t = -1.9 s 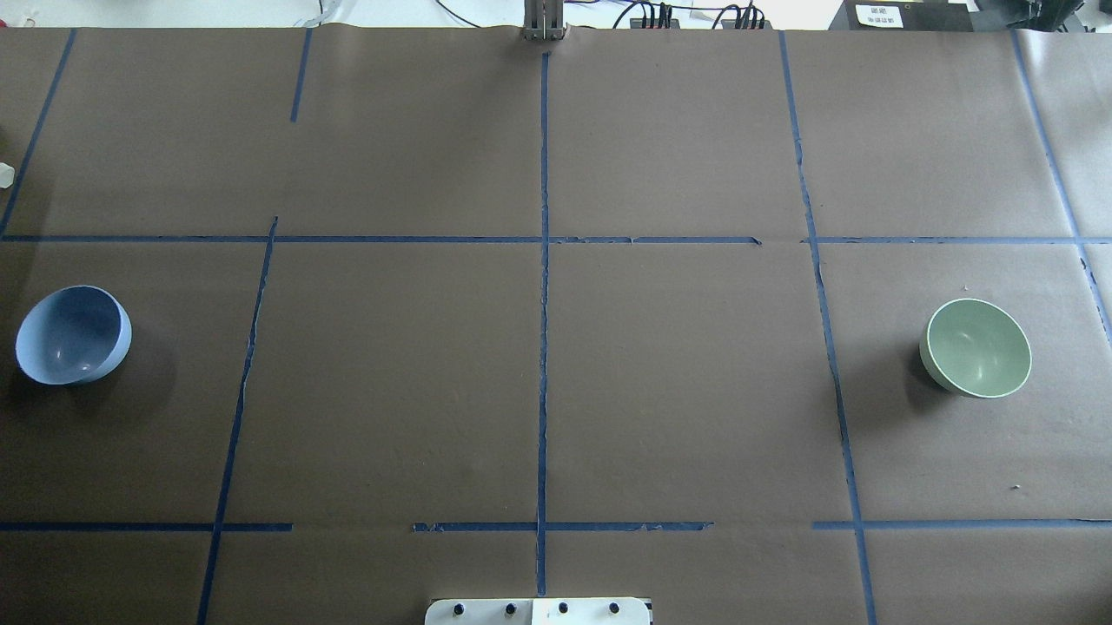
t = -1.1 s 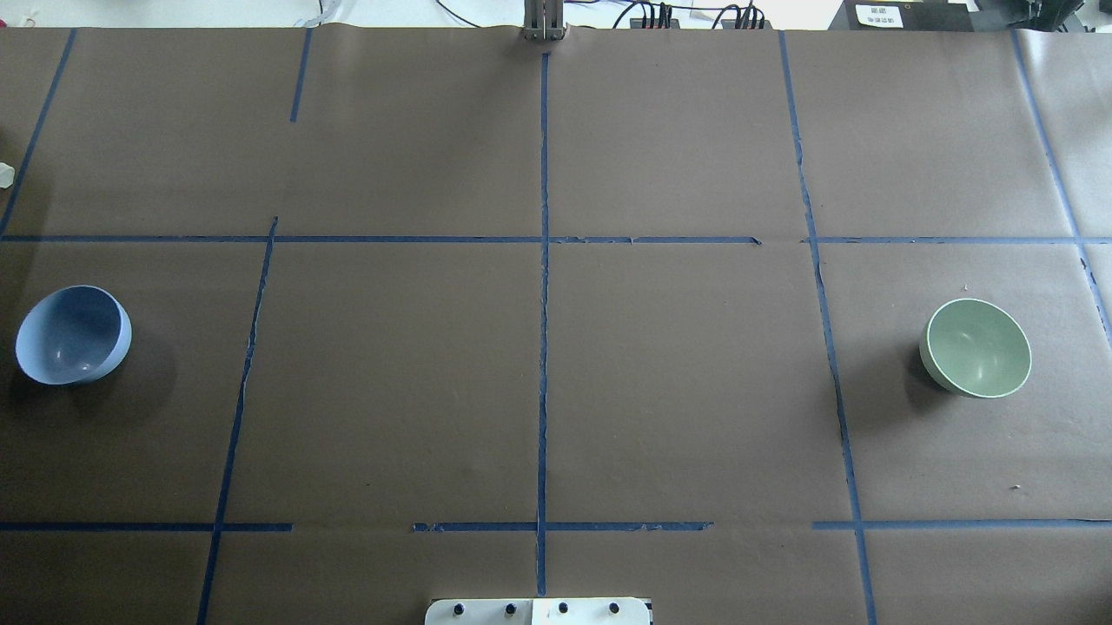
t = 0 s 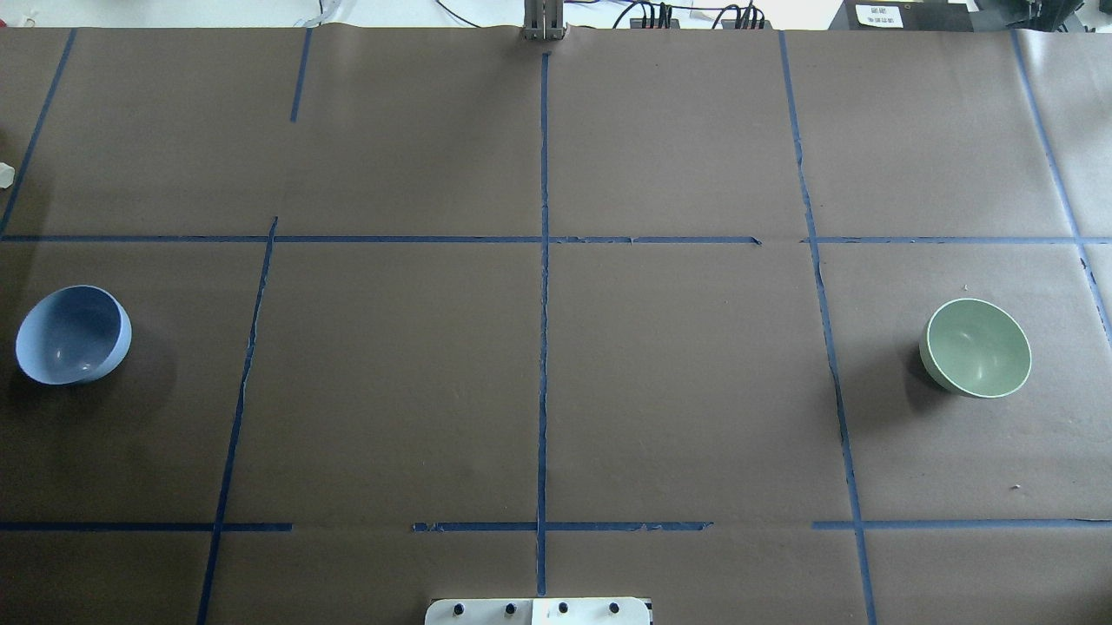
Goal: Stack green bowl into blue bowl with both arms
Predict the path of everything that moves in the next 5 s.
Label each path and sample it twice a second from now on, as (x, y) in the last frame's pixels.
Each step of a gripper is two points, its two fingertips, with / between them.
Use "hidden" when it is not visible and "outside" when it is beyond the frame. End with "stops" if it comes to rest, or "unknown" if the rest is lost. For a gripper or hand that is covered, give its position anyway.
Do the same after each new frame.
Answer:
blue bowl: (73, 335) (73, 335) (74, 334) (96, 320) (257, 301) (424, 282) (531, 301) (543, 318) stops
robot's left gripper: outside outside/(46, 310) (22, 323)/(67, 324) (60, 323)/(63, 323) (147, 266)/(150, 265) (372, 279)/(376, 278) (491, 323)/(494, 322) (498, 334)/(502, 332) (461, 336)/(514, 319) (262, 286)/(333, 289) outside
robot's right gripper: outside outside outside outside outside outside outside outside outside outside (1104, 258)/outside

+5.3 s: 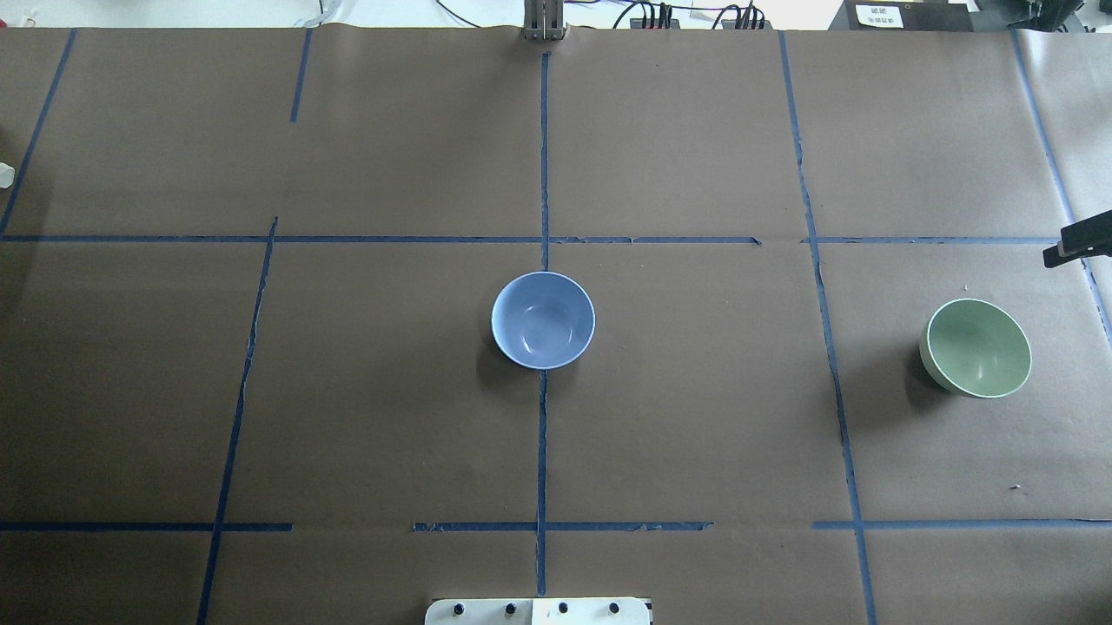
green bowl: (975, 349) (975, 349) (975, 349) (969, 344) (946, 326) (923, 307) (815, 284) (626, 265) (557, 310) (549, 319) (546, 319)
robot's right gripper: (1048, 261)/(1110, 269) (1007, 283)/(1069, 289) (975, 319)/(1034, 328) (997, 350)/(1050, 356) (994, 348)/(1018, 350) (988, 342)/(990, 342) (865, 272)/(868, 273) (671, 286)/(674, 287) (604, 331)/(607, 332) (595, 340)/(598, 341) (591, 340)/(594, 341)

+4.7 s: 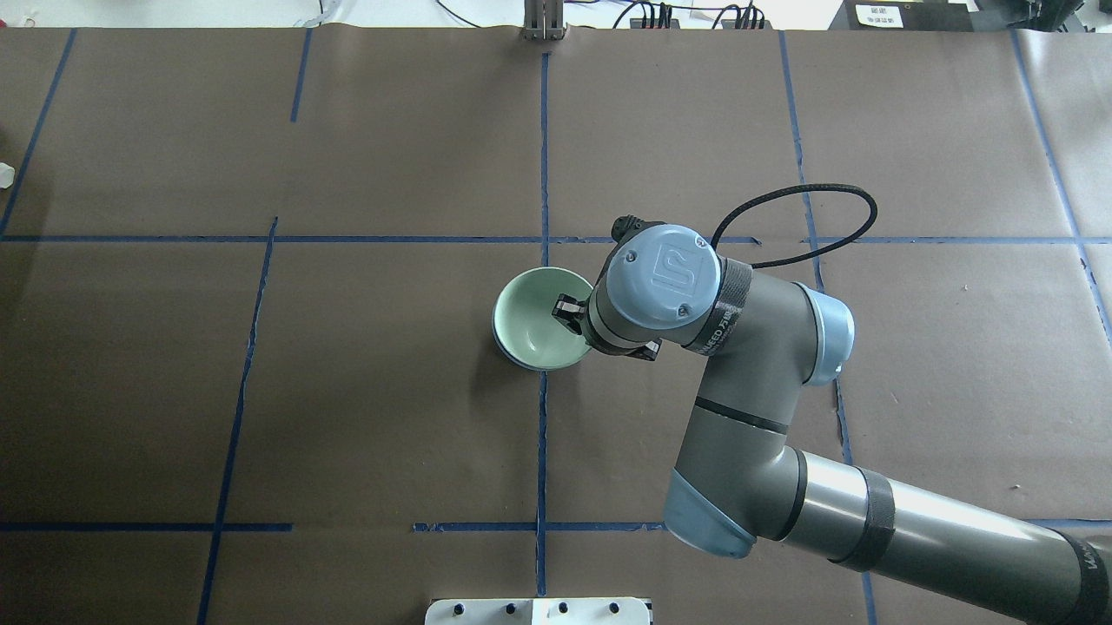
robot's right gripper: (592, 340)/(595, 341) (591, 341)/(594, 342) (592, 343)/(594, 344) (580, 341)/(601, 350) (611, 270)/(675, 291) (874, 183)/(949, 177) outside outside outside stops

